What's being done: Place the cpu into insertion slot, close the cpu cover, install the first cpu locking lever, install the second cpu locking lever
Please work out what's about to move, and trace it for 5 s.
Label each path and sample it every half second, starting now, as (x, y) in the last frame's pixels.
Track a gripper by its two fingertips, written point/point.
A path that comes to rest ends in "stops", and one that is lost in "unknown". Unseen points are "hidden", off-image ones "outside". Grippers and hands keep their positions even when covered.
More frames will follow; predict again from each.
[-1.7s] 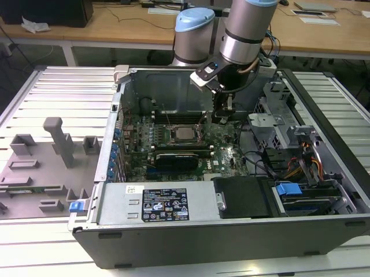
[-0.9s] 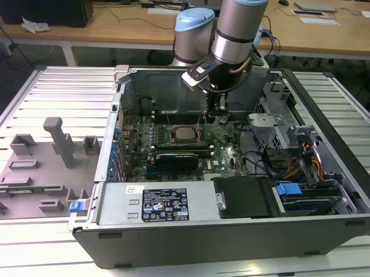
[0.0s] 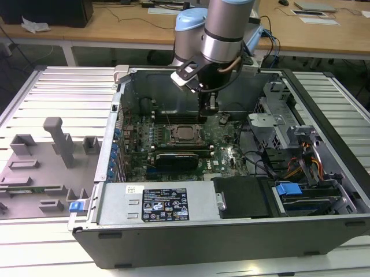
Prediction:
gripper: (201, 121)/(201, 121) (198, 122)/(198, 122) (188, 126)/(188, 125) stops

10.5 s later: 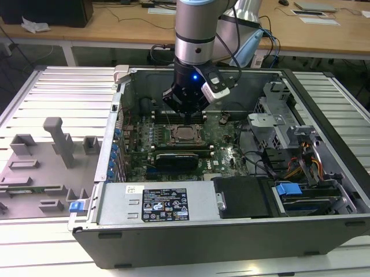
gripper: (187, 123)/(187, 123) (187, 123)/(187, 123) (187, 121)/(187, 121) (186, 121)/(186, 121) (180, 121)/(180, 121) (174, 121)/(174, 121) (167, 121)/(167, 121) (163, 121)/(163, 121) (161, 118)/(160, 118) (161, 114)/(160, 114) (161, 111)/(160, 111)

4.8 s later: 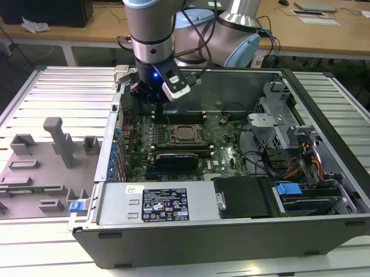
metal cpu locking lever: (166, 115) (167, 115) (169, 114) (176, 117) (182, 119) stops
gripper: (161, 111)/(160, 111) (161, 111)/(161, 111) (165, 111)/(165, 111) (168, 111)/(168, 111) (172, 111)/(172, 111) (177, 111)/(177, 111) (180, 111)/(180, 111) (183, 112)/(183, 112) (184, 113)/(184, 113) (185, 115)/(184, 115) (185, 117)/(185, 117)

